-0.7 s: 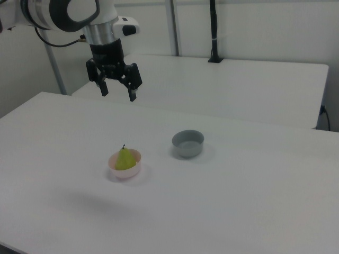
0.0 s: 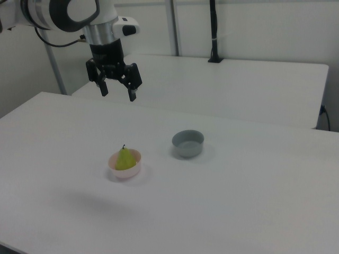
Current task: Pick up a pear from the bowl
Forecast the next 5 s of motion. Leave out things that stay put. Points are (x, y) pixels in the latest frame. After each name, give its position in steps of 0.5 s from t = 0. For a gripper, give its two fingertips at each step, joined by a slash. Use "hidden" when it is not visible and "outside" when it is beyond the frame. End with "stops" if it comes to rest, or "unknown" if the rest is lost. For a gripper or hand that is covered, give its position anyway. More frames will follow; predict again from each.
green pear: (126, 160) (126, 160) (126, 160) (126, 160) (125, 160) (124, 161) (123, 156) (123, 147) (124, 138) (127, 130) (130, 121)
gripper: (133, 100)/(107, 96) (134, 103)/(105, 102) (135, 118)/(106, 119) (131, 136)/(104, 136) (131, 151)/(106, 150) (133, 157)/(112, 158) (131, 159)/(117, 159) (132, 149)/(117, 149) (122, 125)/(107, 124) (116, 113)/(103, 109) (133, 116)/(118, 113)

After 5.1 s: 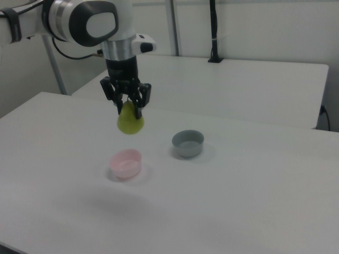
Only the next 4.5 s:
green pear: (130, 119) (169, 140) (194, 159) (198, 174) (202, 188) (203, 192) stops
gripper: (139, 118)/(124, 114) (182, 128)/(165, 125) (207, 162)/(190, 157) (212, 186)/(197, 181) (215, 190)/(193, 182) (208, 165)/(182, 156) (176, 127)/(153, 114) (133, 105)/(116, 91) (114, 104)/(93, 95) (124, 104)/(99, 98)

